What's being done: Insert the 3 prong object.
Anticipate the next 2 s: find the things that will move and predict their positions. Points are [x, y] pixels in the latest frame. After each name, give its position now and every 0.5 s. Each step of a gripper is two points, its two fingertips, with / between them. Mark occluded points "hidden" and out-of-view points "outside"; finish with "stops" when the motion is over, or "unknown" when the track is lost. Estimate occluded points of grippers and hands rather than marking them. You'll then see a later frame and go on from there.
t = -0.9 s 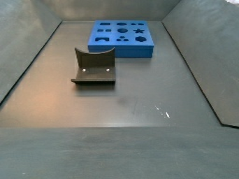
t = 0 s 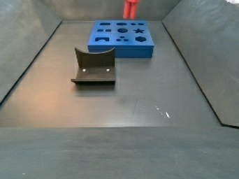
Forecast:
red three-prong peg: [131, 2] [128, 8] [124, 21] [124, 25] [124, 28]
robot gripper: outside [121, 5]/[134, 4] [115, 19]/[130, 18] [115, 23]/[129, 23] [115, 27]/[128, 26]

